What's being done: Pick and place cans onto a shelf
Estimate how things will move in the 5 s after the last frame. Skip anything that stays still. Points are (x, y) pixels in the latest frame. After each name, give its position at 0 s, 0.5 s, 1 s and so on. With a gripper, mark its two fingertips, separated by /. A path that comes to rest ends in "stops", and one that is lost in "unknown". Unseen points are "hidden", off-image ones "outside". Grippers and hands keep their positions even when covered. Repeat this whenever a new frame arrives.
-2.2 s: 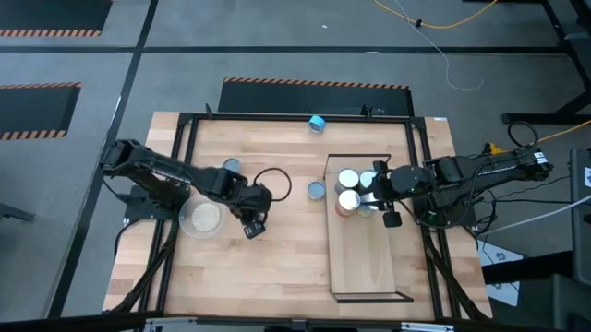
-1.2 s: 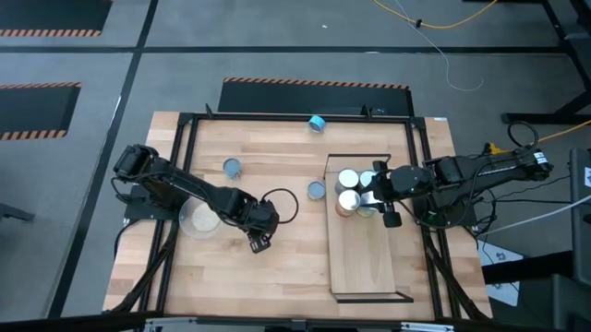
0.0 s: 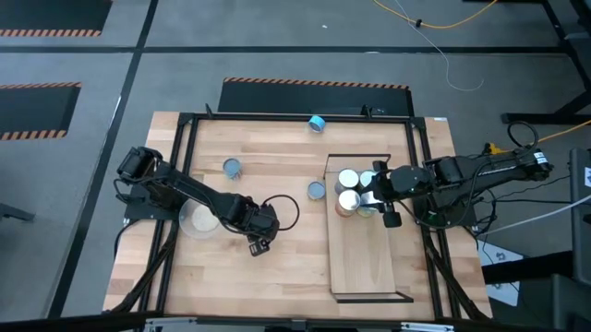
short can with grey lid: hidden hidden (307, 220) (310, 224) (316, 227) (316, 231) (316, 230) (315, 227) (329, 227) (361, 229) (373, 231)
robot's left gripper: (258, 229)/(260, 234) (262, 230)/(262, 230) (292, 227)/(292, 227) (305, 228)/(305, 228) (313, 232)/(313, 232) (315, 231)/(315, 231) (316, 230)/(316, 230) (316, 227)/(316, 229) (318, 220)/(317, 226) stops
robot's right gripper: (361, 206)/(359, 194) (360, 206)/(358, 194) (343, 210)/(340, 198) (327, 220)/(322, 208) (326, 229)/(320, 218) (325, 238)/(318, 228) (322, 234)/(319, 230) (320, 230)/(320, 229) (331, 233)/(331, 233) (370, 237)/(370, 237) (376, 237)/(376, 237)

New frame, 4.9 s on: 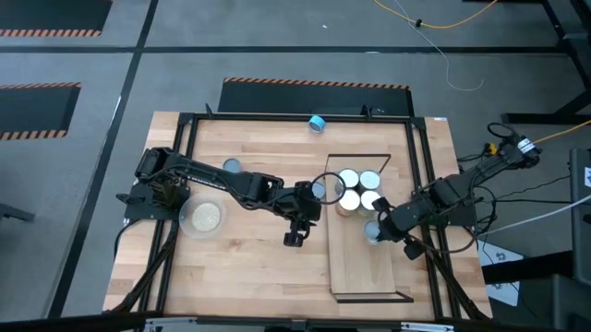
robot's left gripper: (318, 219)/(316, 225) (318, 219)/(316, 225) (318, 219)/(316, 225) (318, 219)/(316, 225) (318, 219)/(316, 225) (318, 219)/(316, 225) (309, 205)/(309, 211) (259, 161)/(261, 166) (235, 167)/(237, 171) stops
robot's right gripper: (378, 240)/(377, 240) (376, 236)/(376, 235) (372, 238)/(372, 237) (372, 237)/(371, 235) (373, 239)/(370, 234) (373, 238)/(370, 233) (373, 237)/(370, 232) (365, 231)/(362, 225) stops

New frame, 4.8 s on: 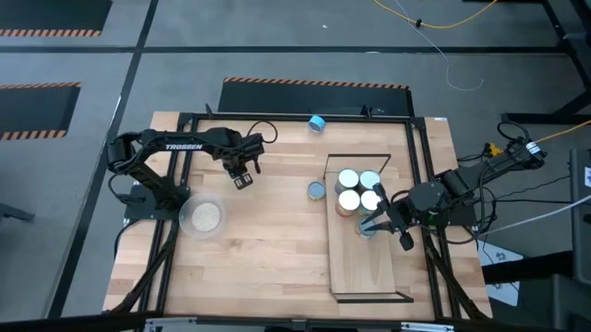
short can with grey lid: hidden hidden hidden hidden (291, 189) (335, 209) (339, 216) (342, 223) hidden hidden hidden
robot's left gripper: (237, 169)/(239, 173) (238, 168)/(241, 172) (235, 171)/(237, 175) (252, 176)/(252, 177) (290, 192)/(290, 192) (333, 215)/(333, 215) (338, 225)/(338, 225) (342, 227)/(342, 227) stops
robot's right gripper: (365, 230)/(362, 224) (365, 230)/(362, 224) (365, 230)/(362, 224) (366, 229)/(363, 223) (371, 207)/(369, 201) (374, 205)/(373, 198) (373, 207)/(372, 201) (363, 219)/(361, 213) (355, 224)/(353, 216) (349, 229)/(345, 218) (345, 233)/(341, 223)

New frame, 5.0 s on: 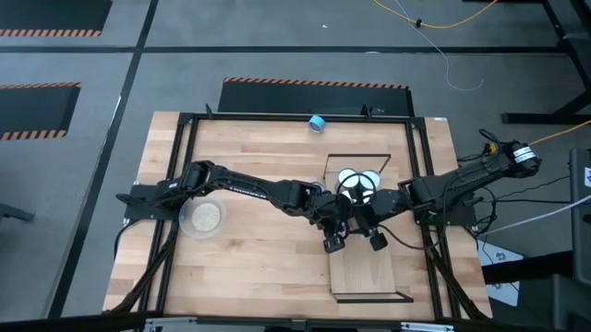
robot's left gripper: (343, 229)/(343, 229) (343, 229)/(344, 230) (343, 229)/(344, 229) (345, 229)/(345, 230) (346, 230)/(346, 231) (346, 229)/(347, 232) (347, 228)/(348, 232) (346, 228)/(348, 233) (346, 220)/(347, 225) (341, 184)/(342, 190) (313, 128)/(314, 133)
robot's right gripper: (345, 233)/(341, 223) (345, 232)/(342, 227) (344, 230)/(344, 230) (346, 231)/(346, 231) (347, 232)/(347, 232) (351, 233)/(351, 233) (351, 234)/(351, 234) (352, 236)/(350, 231) (352, 235)/(349, 231) (364, 228)/(361, 223) (364, 195)/(363, 190)

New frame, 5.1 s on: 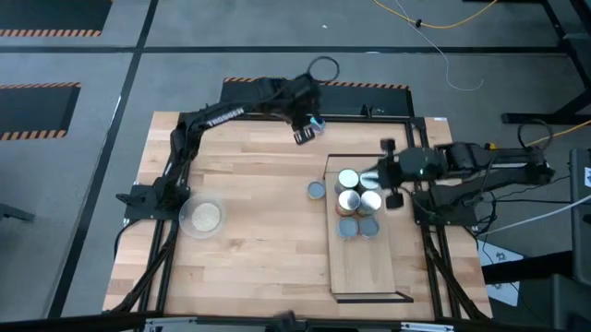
small bright blue can: (317, 124) (317, 124) (317, 124) (317, 124) (317, 124) (317, 124) (319, 125) (323, 128) (327, 131) hidden (358, 145)
robot's left gripper: (306, 118)/(307, 123) (298, 125)/(300, 128) (302, 129)/(304, 133) (304, 129)/(306, 132) (321, 111)/(323, 115) (318, 112)/(320, 115) (316, 114)/(319, 116) (318, 116)/(321, 118) (315, 120)/(318, 121) (318, 122)/(320, 123) (321, 125)/(323, 127)
robot's right gripper: (363, 178)/(363, 173) (353, 125)/(355, 120) (334, 118)/(336, 115) (330, 123)/(332, 121) (329, 133)/(330, 130) (327, 135)/(329, 132) (327, 135)/(328, 132) (327, 135)/(328, 132) (327, 135)/(329, 132) (329, 134)/(331, 131) (356, 125)/(358, 122)

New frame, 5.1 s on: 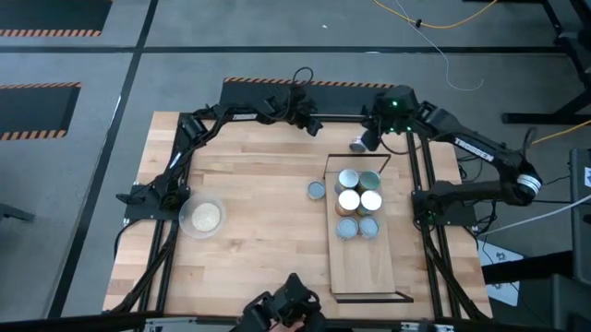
small bright blue can: (358, 145) (372, 148) (384, 151) (394, 154) (401, 156) (406, 157) (406, 158) (407, 159) (407, 158) (407, 155) hidden
robot's right gripper: (361, 125)/(363, 121) (376, 124)/(382, 118) (388, 125)/(397, 118) (393, 146)/(399, 138) (398, 152)/(404, 143) (400, 155)/(405, 147) (402, 158)/(407, 149) (402, 163)/(407, 154) (403, 162)/(406, 156) (407, 149)/(411, 142) (406, 117)/(414, 111)

